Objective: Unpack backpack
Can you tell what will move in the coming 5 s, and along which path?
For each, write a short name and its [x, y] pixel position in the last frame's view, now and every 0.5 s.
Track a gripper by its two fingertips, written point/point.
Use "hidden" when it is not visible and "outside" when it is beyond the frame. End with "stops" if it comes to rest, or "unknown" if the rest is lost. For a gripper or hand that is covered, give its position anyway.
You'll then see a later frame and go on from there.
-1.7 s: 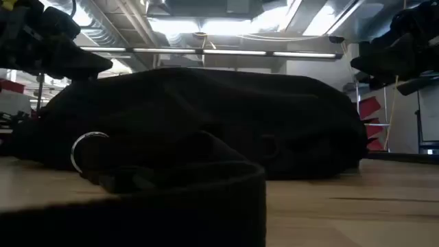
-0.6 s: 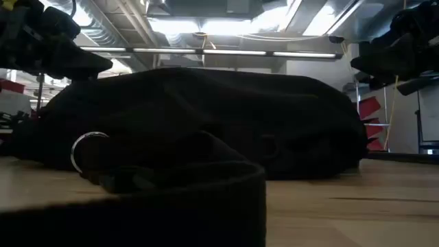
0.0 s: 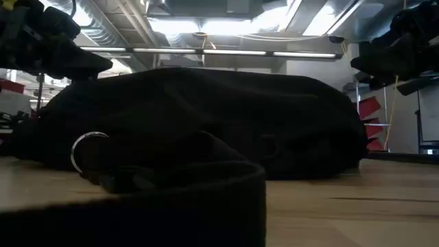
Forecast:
left gripper: [112, 64]/[96, 75] [112, 64]/[96, 75] [112, 64]/[96, 75] [112, 64]/[96, 75] [113, 64]/[96, 75] [112, 62]/[96, 75] [102, 50]/[94, 75] [123, 42]/[110, 62] [143, 53]/[137, 54] [105, 74]/[104, 71] [58, 93]/[71, 84]

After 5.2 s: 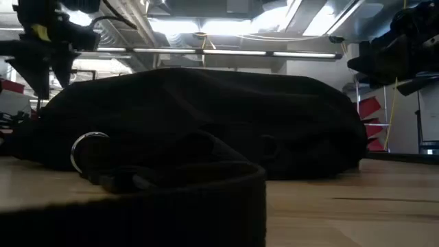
black backpack: [192, 125] [192, 125] [192, 125] [192, 125] [195, 126] [201, 127] [211, 126] [217, 126] stops
left gripper: [47, 99]/[66, 88] [49, 107]/[65, 95] [52, 108]/[67, 97] [57, 103]/[68, 97] [69, 93]/[75, 90] [88, 78]/[93, 74] [117, 51]/[123, 48] [131, 52]/[138, 48] [135, 38]/[142, 33] [130, 39]/[137, 34] [126, 40]/[133, 35]
right gripper: [347, 64]/[355, 76] [347, 64]/[355, 76] [347, 64]/[355, 76] [347, 64]/[355, 76] [349, 57]/[356, 76] [351, 44]/[356, 76] [332, 28]/[347, 73] [258, 17]/[292, 57] [169, 8]/[227, 46] [154, 11]/[202, 45] [139, 14]/[178, 44]

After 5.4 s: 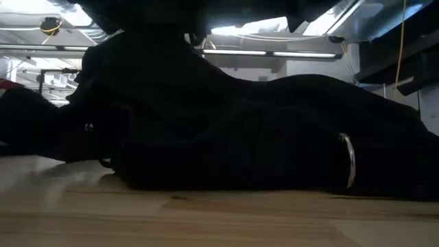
left gripper: [122, 40]/[130, 36] [121, 40]/[128, 36] [118, 41]/[127, 37] [112, 37]/[126, 33] [97, 43]/[116, 29] [87, 66]/[110, 36] [90, 72]/[114, 40] [86, 84]/[109, 48] [90, 90]/[107, 57] [95, 90]/[107, 70] [100, 91]/[108, 81]
right gripper: [127, 17]/[158, 43] [126, 17]/[155, 43] [124, 19]/[150, 43] [121, 28]/[136, 41] [119, 32]/[128, 39] [118, 30]/[125, 38] [116, 26]/[123, 36] stops

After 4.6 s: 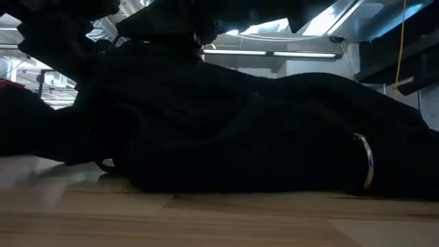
black backpack: [219, 126] [219, 126] [219, 127] [219, 128] [219, 129] [219, 131] [215, 133] [210, 134] stops
left gripper: [96, 91]/[107, 73] [101, 91]/[108, 82] [101, 92]/[108, 85] [101, 94]/[108, 87] [101, 96]/[108, 89] [97, 97]/[104, 91] [75, 102]/[83, 97] [57, 101]/[65, 97] [50, 100]/[58, 96] stops
right gripper: [116, 26]/[123, 36] [116, 26]/[123, 36] [137, 34]/[143, 43] [158, 43]/[164, 51] [178, 53]/[184, 60] [198, 71]/[205, 75] [223, 90]/[231, 94] [244, 99]/[253, 101] [293, 90]/[301, 92] [314, 88]/[321, 91] [333, 92]/[339, 93]

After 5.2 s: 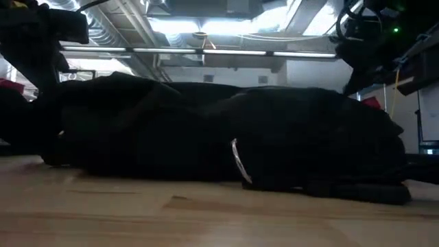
black backpack: [208, 134] [209, 133] [210, 132] [210, 132] [211, 132] [215, 127] [221, 123] [220, 125] [219, 128] stops
left gripper: [49, 99]/[58, 95] [51, 97]/[60, 93] [52, 97]/[60, 93] [53, 97]/[61, 93] [65, 89]/[72, 84] [84, 66]/[92, 62] [101, 51]/[109, 46] [99, 61]/[107, 55] [97, 70]/[105, 64] [92, 61]/[104, 53] [87, 47]/[103, 36]
right gripper: [342, 94]/[348, 95] [377, 107]/[382, 107] [399, 122]/[404, 122] [400, 126]/[406, 126] [380, 114]/[387, 114] [356, 97]/[364, 97] [321, 73]/[334, 78] [287, 61]/[292, 78] [254, 50]/[250, 78] [245, 58]/[245, 84] [243, 72]/[248, 91]

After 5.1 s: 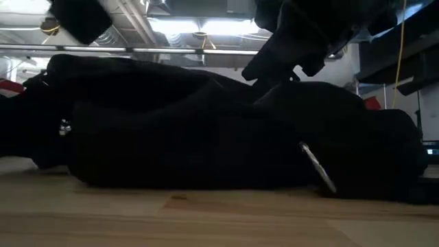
left gripper: [86, 45]/[103, 33] [132, 51]/[151, 45] [137, 78]/[170, 69] [140, 80]/[168, 73] [148, 78]/[168, 72] [153, 66]/[162, 59] [152, 64]/[161, 58] [158, 60]/[165, 54] [186, 36]/[182, 35] [177, 49]/[180, 48] [144, 88]/[165, 82]
right gripper: [242, 75]/[248, 93] [231, 72]/[237, 87] [228, 69]/[234, 84] [231, 73]/[236, 86] [236, 79]/[241, 91] [233, 73]/[239, 84] [231, 73]/[239, 79] [247, 86]/[262, 96] [254, 96]/[268, 102] [256, 99]/[270, 104] [254, 99]/[268, 104]

